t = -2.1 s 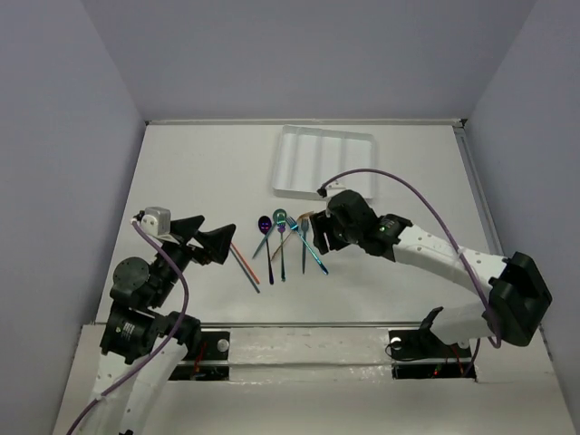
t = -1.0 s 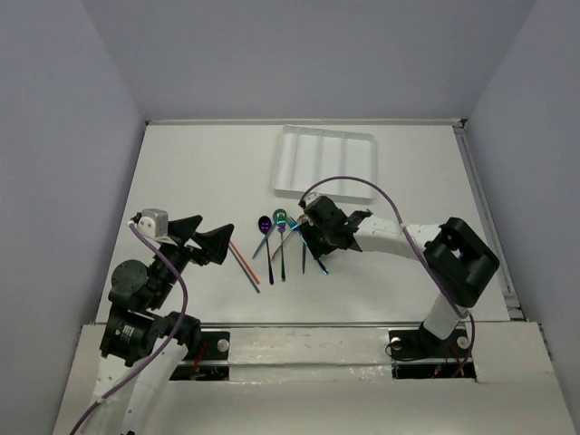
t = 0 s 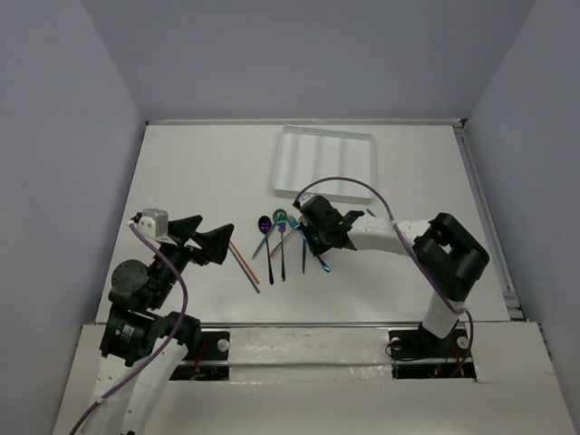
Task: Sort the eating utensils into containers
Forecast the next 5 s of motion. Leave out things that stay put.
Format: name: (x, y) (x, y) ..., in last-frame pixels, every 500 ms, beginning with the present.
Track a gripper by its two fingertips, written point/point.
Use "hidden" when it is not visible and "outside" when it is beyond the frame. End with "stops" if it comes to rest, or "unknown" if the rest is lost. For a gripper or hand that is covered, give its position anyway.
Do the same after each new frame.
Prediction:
shiny blue fork: (307, 242) (318, 202) (352, 162) (357, 166) stops
gold fork: (292, 232) (292, 232) (292, 232) (292, 232) (292, 232) (292, 232) (292, 232) (292, 232) (294, 232) (303, 219) (341, 174)
iridescent fork: (282, 246) (282, 246) (282, 246) (282, 246) (282, 246) (282, 246) (282, 246) (283, 245) (294, 244) stops
right gripper: (311, 250)/(315, 247) (322, 216)/(327, 214) (351, 175)/(356, 176) (352, 172)/(361, 173) (345, 169)/(363, 172) (297, 231)/(313, 231) (286, 241)/(301, 242) (286, 240)/(297, 242) (289, 238)/(295, 238) (299, 227)/(305, 227) (338, 186)/(344, 187)

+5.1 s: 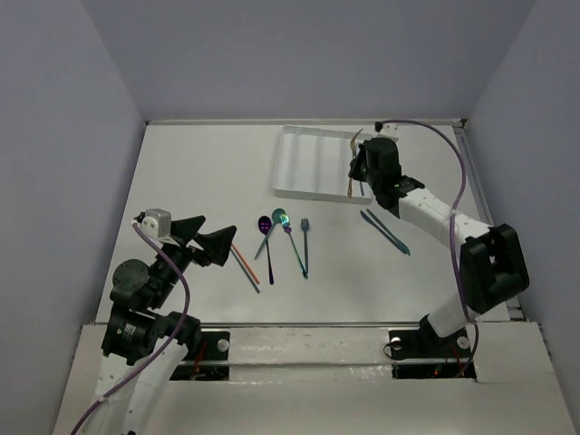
dark teal plastic fork: (305, 244) (305, 244) (305, 244) (305, 244) (305, 243) (304, 239) (315, 220) (337, 190) (356, 164) (357, 169) (357, 169)
right gripper: (349, 175)/(354, 177) (354, 167)/(360, 167) (351, 161)/(362, 162) (336, 188)/(349, 189) (301, 239)/(315, 238) (300, 249)/(310, 248) (313, 230)/(319, 230) (333, 200)/(340, 200) (352, 170)/(359, 171) (328, 195)/(345, 196) (292, 243)/(305, 242)

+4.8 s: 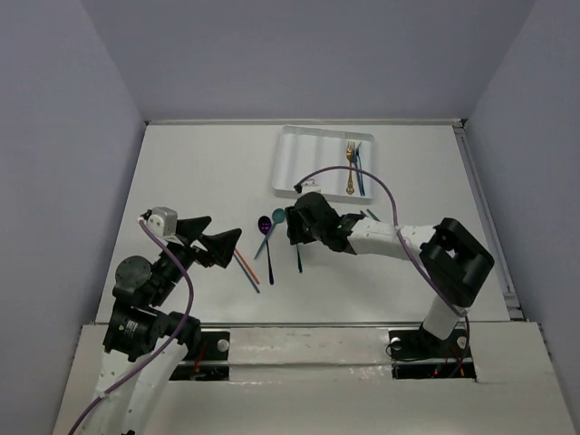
iridescent fork: (296, 237) (297, 238) (335, 196) (358, 170) (363, 169) stops
teal spoon: (270, 231) (270, 231) (270, 231) (270, 231) (270, 231) (270, 231) (270, 231) (270, 231) (272, 233) (276, 234) (282, 225)
right gripper: (291, 243)/(306, 242) (295, 243)/(302, 242) (332, 203)/(338, 204) (354, 167)/(360, 168) (352, 160)/(366, 163) (314, 197)/(330, 199) (268, 244)/(284, 243) (256, 248)/(270, 248) (267, 249)/(275, 248) (274, 251)/(280, 250) (280, 244)/(285, 243)

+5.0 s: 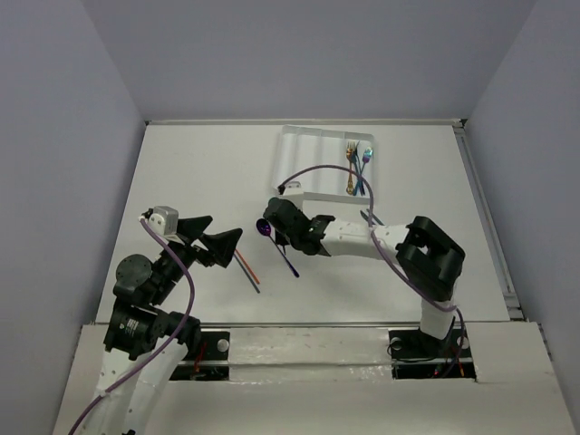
teal spoon: (282, 225) (314, 173) (326, 158) (324, 164) (324, 164) (324, 164) (324, 164) (324, 164) (324, 159) stops
purple spoon: (275, 245) (275, 245) (275, 245) (275, 245) (275, 245) (274, 243) (304, 190) (333, 147) (332, 159) (332, 164) (332, 164)
left gripper: (212, 217)/(242, 229) (212, 217)/(242, 230) (212, 217)/(242, 230) (212, 217)/(242, 230) (212, 217)/(242, 230) (211, 217)/(241, 230) (210, 217)/(240, 230) (210, 217)/(240, 230) (213, 218)/(242, 232) (214, 219)/(243, 234) (194, 221)/(226, 231)
right gripper: (280, 244)/(285, 243) (310, 189)/(316, 189) (318, 174)/(329, 175) (300, 207)/(317, 205) (276, 261)/(290, 254) (277, 256)/(285, 252) (305, 204)/(310, 203) (331, 158)/(336, 159) (329, 163)/(343, 166) (322, 202)/(339, 205) (272, 257)/(287, 253)

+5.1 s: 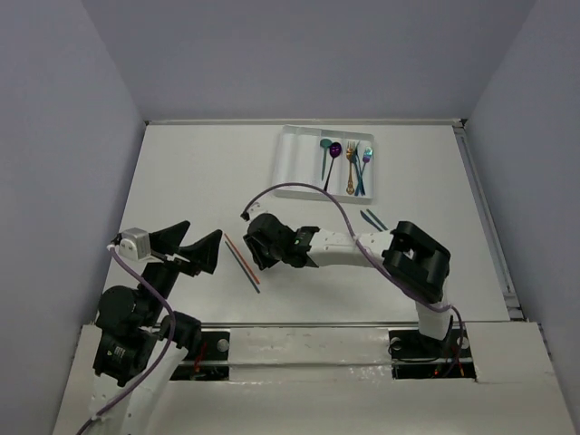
orange chopstick: (242, 259) (242, 259) (245, 255) (252, 232) (271, 156) (280, 149) (287, 156) (291, 165) stops
right gripper: (260, 268)/(274, 262) (254, 276)/(265, 270) (256, 273)/(262, 269) (261, 253)/(266, 250) (271, 181)/(276, 180) (277, 170)/(282, 171) (280, 166)/(288, 169) (261, 212)/(276, 212) (247, 273)/(260, 266) (249, 291)/(259, 285) (259, 251)/(264, 248)

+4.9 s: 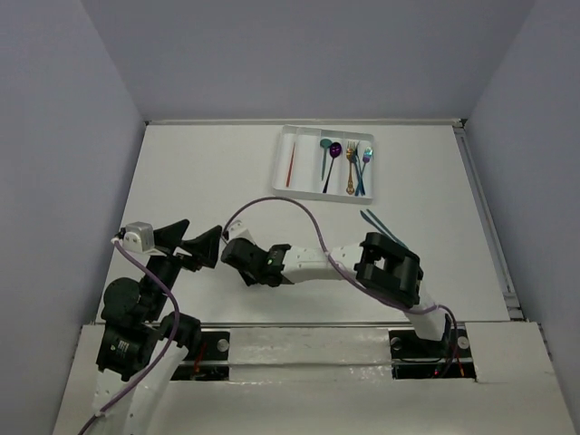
dark teal chopstick: hidden (280, 148) (279, 143) (284, 150) (287, 156) (289, 163) stops
dark blue plastic knife: (383, 232) (383, 232) (383, 232) (383, 232) (383, 232) (383, 232) (383, 232) (383, 232) (383, 232) (373, 233) (367, 236)
left gripper: (188, 219)/(221, 226) (191, 220)/(223, 228) (193, 220)/(226, 229) (194, 220)/(226, 230) (193, 222)/(225, 233) (193, 224)/(225, 236) stops
right gripper: (249, 284)/(255, 280) (279, 175)/(284, 175) (275, 165)/(280, 166) (284, 170)/(289, 171) (321, 181)/(330, 186) (357, 192)/(372, 200) (385, 234)/(399, 238) (380, 235)/(397, 239) (377, 233)/(394, 237) (372, 237)/(387, 238) (369, 237)/(384, 238)

